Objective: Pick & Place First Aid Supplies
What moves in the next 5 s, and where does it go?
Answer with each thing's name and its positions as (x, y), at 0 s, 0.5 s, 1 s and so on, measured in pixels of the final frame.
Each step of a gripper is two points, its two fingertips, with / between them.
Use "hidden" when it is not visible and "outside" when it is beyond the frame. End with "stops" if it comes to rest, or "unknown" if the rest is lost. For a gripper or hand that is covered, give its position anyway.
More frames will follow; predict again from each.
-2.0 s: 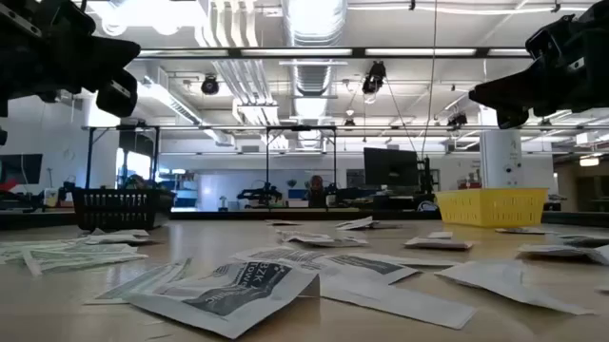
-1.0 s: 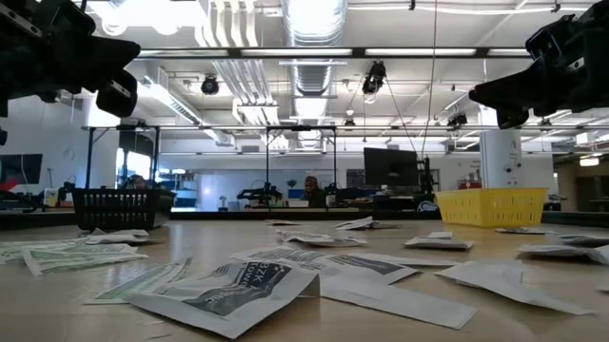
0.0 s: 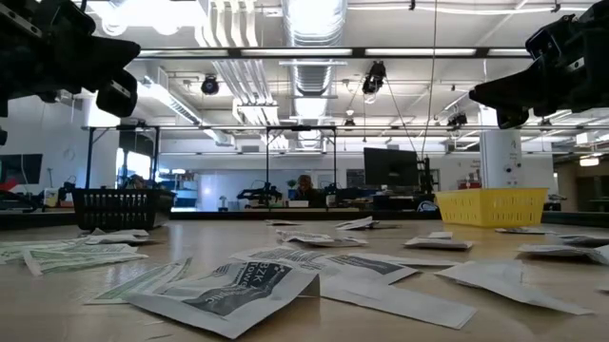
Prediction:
robot's left gripper: (142, 70)/(141, 70) (142, 70)/(141, 69) (142, 70)/(142, 70) (145, 70)/(144, 70) (150, 73)/(150, 73) (162, 83)/(161, 83) (161, 83)/(161, 83) (161, 85)/(161, 85) (161, 95)/(161, 95) stops
robot's right gripper: (474, 93)/(470, 96) (475, 92)/(470, 97) (474, 93)/(470, 96) (473, 76)/(469, 81) (479, 29)/(469, 45) (483, 36)/(477, 58) (527, 52)/(523, 78) (567, 69)/(563, 88) outside outside outside

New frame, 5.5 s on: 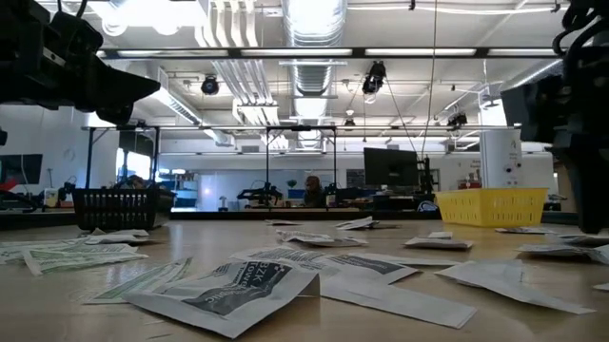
white antiseptic wipe packet: (584, 241) (581, 239) (583, 237) (543, 189) (504, 140) (480, 111) hidden hidden hidden hidden hidden
robot's left gripper: (160, 106)/(159, 105) (159, 106)/(159, 106) (159, 108)/(159, 108) (159, 109)/(159, 108) (159, 109)/(159, 108) (159, 109)/(159, 108) (159, 109)/(159, 108) (159, 109)/(159, 108) (159, 109)/(159, 109) (166, 115)/(163, 111) (168, 97)/(165, 88)
robot's right gripper: outside/(605, 238) outside/(607, 256) (607, 262)/(603, 260) (585, 219)/(585, 219) (519, 132)/(519, 132) (463, 105)/(463, 105) (477, 148)/(477, 148) (480, 173)/(480, 173) (482, 190)/(484, 189) (461, 162)/(469, 162) (455, 142)/(461, 144)

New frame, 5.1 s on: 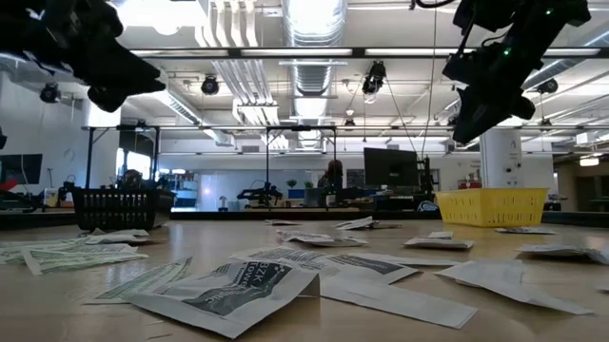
green-printed wrapped bandage: (36, 249) (36, 249) (36, 249) (36, 249) (36, 249) (36, 249) (36, 250) (37, 250) (40, 248) (63, 205) (85, 164)
robot's left gripper: (165, 105)/(161, 95) (139, 113)/(136, 94) (89, 106)/(95, 82) (56, 145)/(73, 123) (15, 194)/(41, 175) outside/(20, 226) outside/(28, 249) (27, 253)/(41, 246) (40, 249)/(44, 247) (43, 220)/(43, 220) (88, 145)/(88, 145)

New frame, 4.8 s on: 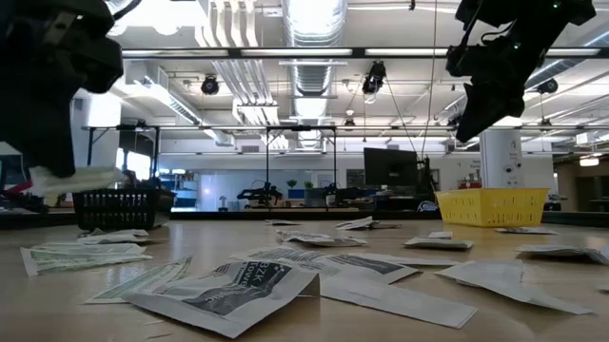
green-printed wrapped bandage: (76, 180) (93, 161) (108, 156) (121, 173) (136, 181) hidden hidden hidden hidden hidden hidden
robot's left gripper: (71, 171)/(71, 171) (111, 122)/(111, 122) (104, 155)/(104, 155) (114, 175)/(114, 175) (126, 182)/(126, 182) (125, 187)/(125, 187) (122, 186)/(129, 186) (145, 157)/(153, 157) (166, 130)/(172, 131) (177, 130)/(181, 127) (203, 108)/(205, 103)
robot's right gripper: (459, 140)/(461, 141) (459, 131)/(460, 133) (434, 109)/(435, 113) (406, 96)/(407, 99) (389, 124)/(390, 126) (386, 122)/(387, 124) (386, 122)/(387, 124) (382, 118)/(384, 120) (374, 117)/(380, 121) (370, 107)/(376, 113) (370, 143)/(376, 147)

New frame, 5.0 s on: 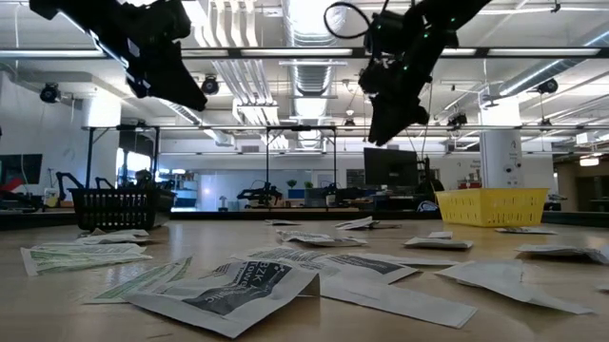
small white wipe packet: (355, 223) (355, 223) (355, 223) (356, 224) (356, 224) (358, 224) (360, 220) (361, 195) (379, 152) (415, 139) (449, 147)
robot's right gripper: (370, 143)/(376, 147) (366, 171)/(373, 175) (361, 203)/(369, 205) (355, 204)/(363, 207) (358, 217)/(366, 219) (363, 223)/(371, 225) (369, 224)/(370, 224) (369, 193)/(369, 193) (389, 142)/(389, 142) (423, 127)/(423, 127) (458, 141)/(458, 141)

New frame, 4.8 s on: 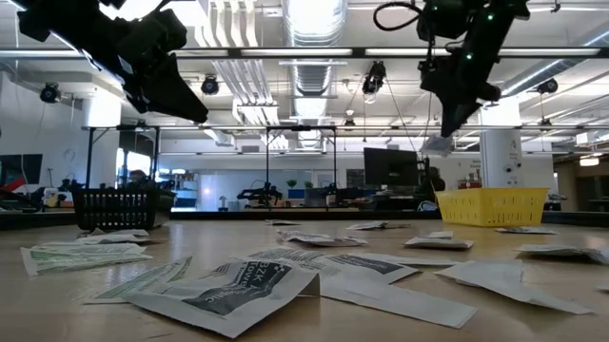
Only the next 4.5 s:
small white wipe packet: (438, 145) (466, 160) (485, 178) hidden hidden hidden hidden hidden hidden hidden
robot's left gripper: (204, 119)/(206, 115) (204, 119)/(206, 115) (208, 114)/(210, 109) (208, 114)/(209, 109) (199, 103)/(197, 94) (179, 96)/(181, 77) (129, 116)/(140, 92) (79, 167)/(98, 144) (60, 206)/(85, 187) (49, 238)/(75, 223)
robot's right gripper: (445, 137)/(445, 137) (478, 148)/(478, 148) (495, 176)/(495, 176) (485, 177)/(491, 177) (470, 152)/(477, 153) stops

